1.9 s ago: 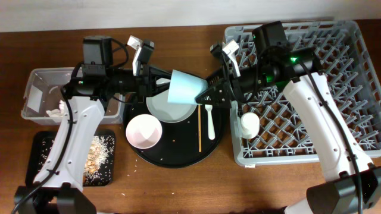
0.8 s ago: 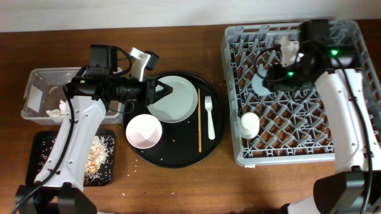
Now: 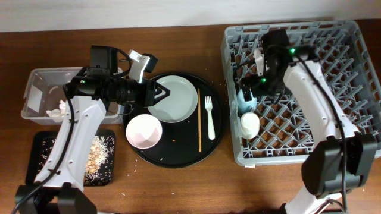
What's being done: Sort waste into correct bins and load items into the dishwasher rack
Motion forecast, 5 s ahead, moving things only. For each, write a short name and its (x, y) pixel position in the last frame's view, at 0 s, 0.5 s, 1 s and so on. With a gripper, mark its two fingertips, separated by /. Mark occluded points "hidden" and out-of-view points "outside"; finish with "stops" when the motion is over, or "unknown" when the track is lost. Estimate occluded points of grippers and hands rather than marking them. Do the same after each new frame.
pink bowl: (144, 131) (144, 131) (144, 131) (144, 131) (159, 133) (163, 134) (165, 135) (166, 135) (180, 108) (173, 110) (173, 109)
robot's left gripper: (163, 90)/(170, 92) (119, 124)/(137, 122) (124, 136)/(135, 133) (125, 137)/(135, 134) (141, 135)/(144, 133) (142, 133)/(146, 132) (147, 137)/(152, 136) (150, 137)/(150, 137) (162, 108)/(162, 108) (158, 112)/(158, 112) (156, 112)/(156, 112)
robot's right gripper: (244, 95)/(272, 91) (242, 92)/(271, 88) (242, 92)/(271, 89) (242, 92)/(271, 89) (242, 92)/(271, 89) (242, 92)/(271, 89) (242, 92)/(271, 89) (242, 92)/(271, 89) (235, 90)/(256, 87) (188, 105)/(204, 99) (188, 102)/(191, 101)

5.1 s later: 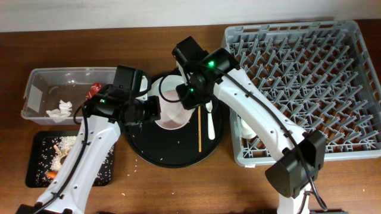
pink bowl: (173, 109) (174, 106) (292, 27) (301, 36) (310, 45) (334, 51) (330, 54) (327, 51) (314, 61) (303, 68) (303, 68)
robot's left gripper: (156, 112)/(156, 112) (142, 112)/(162, 108) (114, 106)/(143, 97) stops
robot's right gripper: (188, 102)/(191, 101) (189, 100)/(189, 100) (321, 20)/(321, 20) (342, 34)/(342, 34) (317, 40)/(317, 39) (337, 40)/(337, 40) (329, 43)/(329, 43) (332, 35)/(332, 35) (312, 50)/(319, 42) (318, 31)/(336, 24) (281, 63)/(281, 63)

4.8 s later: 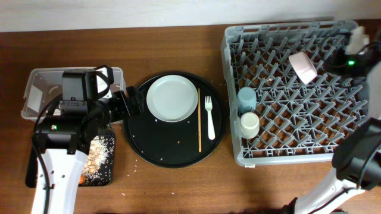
pale grey plate: (172, 99) (172, 99) (172, 99) (171, 99) (173, 97) (247, 73) (295, 63) (295, 71) (295, 75) stops
robot's right gripper: (326, 62)/(326, 62) (195, 84)/(203, 79) (184, 89)/(196, 81) (186, 92)/(194, 86) (188, 87)/(188, 87) (263, 40)/(263, 40) (332, 53)/(332, 53) (305, 46)/(309, 43) (239, 69)/(260, 58) (188, 109)/(193, 108) (206, 108)/(216, 106)

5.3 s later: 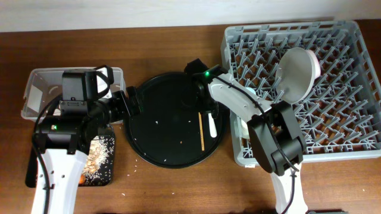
white plastic fork: (211, 116) (211, 117) (266, 76) (274, 83) (271, 87) (267, 90) (265, 93) stops
wooden chopstick: (200, 119) (200, 121) (200, 121) (200, 121) (200, 121) (201, 120) (211, 114) (257, 86) (274, 81) (272, 91) (272, 93)
robot's right gripper: (207, 110)/(215, 109) (211, 112)/(211, 112) (263, 69)/(263, 69) (270, 78)/(272, 78) (233, 79)/(245, 77) (196, 118)/(205, 118) (197, 107)/(197, 107) (278, 68)/(279, 68) (270, 75)/(279, 74) (257, 68)/(285, 67) (316, 71)/(368, 64)

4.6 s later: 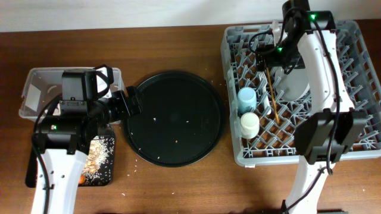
robot's left gripper: (113, 105)/(142, 96) (113, 105)/(142, 96) (113, 105)/(142, 95) (113, 105)/(142, 95) (113, 105)/(142, 95) (101, 158)/(132, 157) (101, 132)/(130, 131) (110, 134)/(142, 139) (100, 135)/(133, 136) stops
robot's right gripper: (257, 68)/(285, 67) (332, 109)/outside (277, 124)/(316, 117) (269, 130)/(301, 127) stops

